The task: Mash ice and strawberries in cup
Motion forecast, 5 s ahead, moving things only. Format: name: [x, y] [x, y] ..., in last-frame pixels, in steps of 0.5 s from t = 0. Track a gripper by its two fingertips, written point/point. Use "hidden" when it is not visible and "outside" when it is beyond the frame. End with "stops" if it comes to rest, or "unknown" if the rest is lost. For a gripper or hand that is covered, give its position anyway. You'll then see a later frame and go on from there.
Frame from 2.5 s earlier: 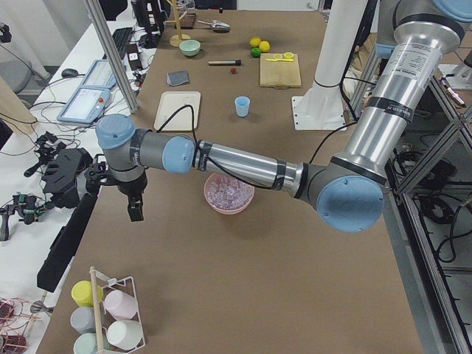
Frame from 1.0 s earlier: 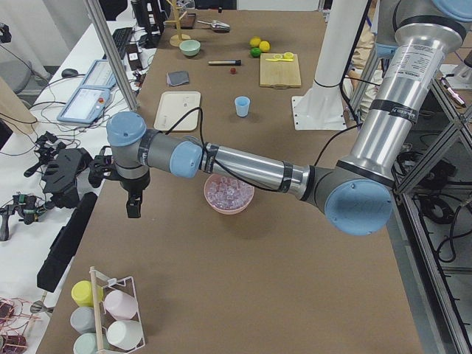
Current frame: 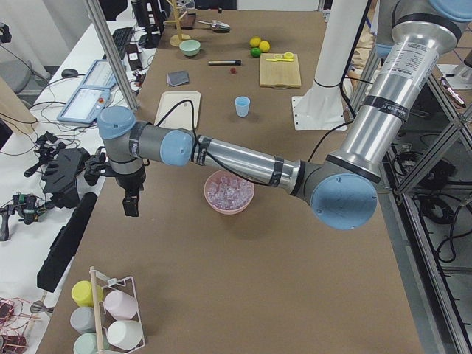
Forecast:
robot's left gripper: [135, 216]/[140, 192] [134, 214]/[140, 189] [131, 207]/[138, 182] [146, 193]/[152, 168] [165, 167]/[174, 144] [188, 155]/[200, 136] [209, 179]/[224, 164] [217, 186]/[236, 175] [223, 181]/[241, 173] [228, 177]/[246, 171] [230, 180]/[247, 175]
robot's right gripper: [219, 15]/[220, 9] [220, 16]/[221, 10] [221, 15]/[222, 10] [221, 14]/[223, 8] [224, 14]/[227, 8] [230, 13]/[233, 8] stops

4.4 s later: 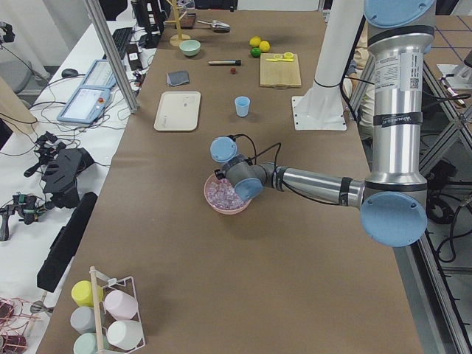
robot's left gripper: [227, 177]/[245, 171] [230, 179]/[247, 173] [231, 182]/[247, 178] [234, 184]/[246, 180] [237, 184]/[238, 184] [233, 183]/[235, 183] [222, 189]/[241, 182] [219, 187]/[237, 177] [216, 190]/[235, 180] stops

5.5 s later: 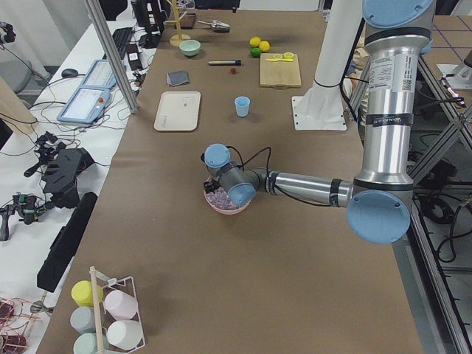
clear ice cube: [215, 196] [215, 196] [215, 196] [215, 196] [215, 194] [212, 187] [205, 177] hidden hidden hidden hidden
robot's left gripper: [214, 192]/[233, 184] [218, 194]/[237, 187] [220, 194]/[239, 187] [223, 198]/[236, 194] [224, 195]/[235, 191] [224, 189]/[235, 185] [217, 177]/[228, 173] [207, 150]/[217, 146] [207, 123]/[216, 117] [215, 108]/[223, 102] [227, 101]/[234, 95]

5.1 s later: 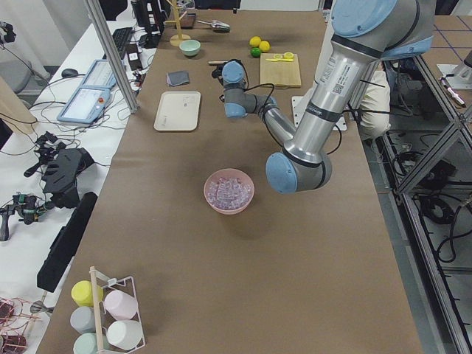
robot's left gripper: [228, 100]/[235, 94] [237, 100]/[244, 94] [238, 102]/[245, 97] [239, 102]/[246, 97] [233, 102]/[246, 92] [216, 109]/[230, 100] [203, 130]/[221, 122] [203, 161]/[222, 154] [206, 179]/[226, 172] [211, 183]/[231, 177] [219, 185]/[238, 179]

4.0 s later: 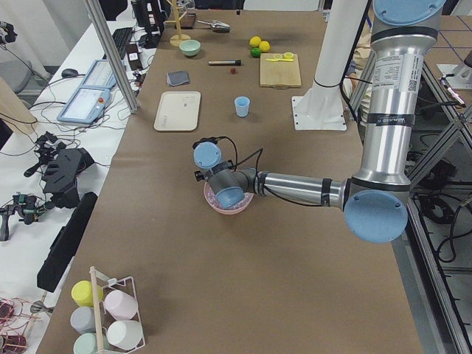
clear ice cube: hidden hidden hidden [215, 185] [214, 185] [214, 184] [213, 182] [213, 177] [212, 172] stops
robot's left gripper: [206, 178]/[226, 172] [211, 183]/[231, 177] [218, 185]/[238, 179] [222, 186]/[241, 181] [228, 188]/[239, 184] [228, 187]/[238, 184] [222, 183]/[233, 179] [213, 171]/[223, 167] [207, 143]/[212, 141] [213, 131]/[213, 131] [211, 135]/[215, 133]

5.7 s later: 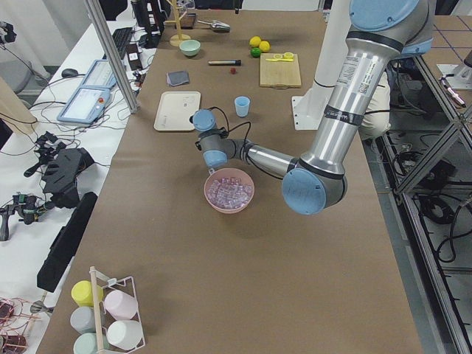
robot's left gripper: [206, 148]/[220, 140] [210, 155]/[223, 148] [211, 158]/[223, 151] [217, 158]/[221, 155] [216, 143]/[220, 140] [217, 116]/[221, 113] [225, 103]/[230, 100] [235, 102]/[239, 99] [242, 102]/[246, 99] [242, 101]/[250, 96] [225, 103]/[239, 94]

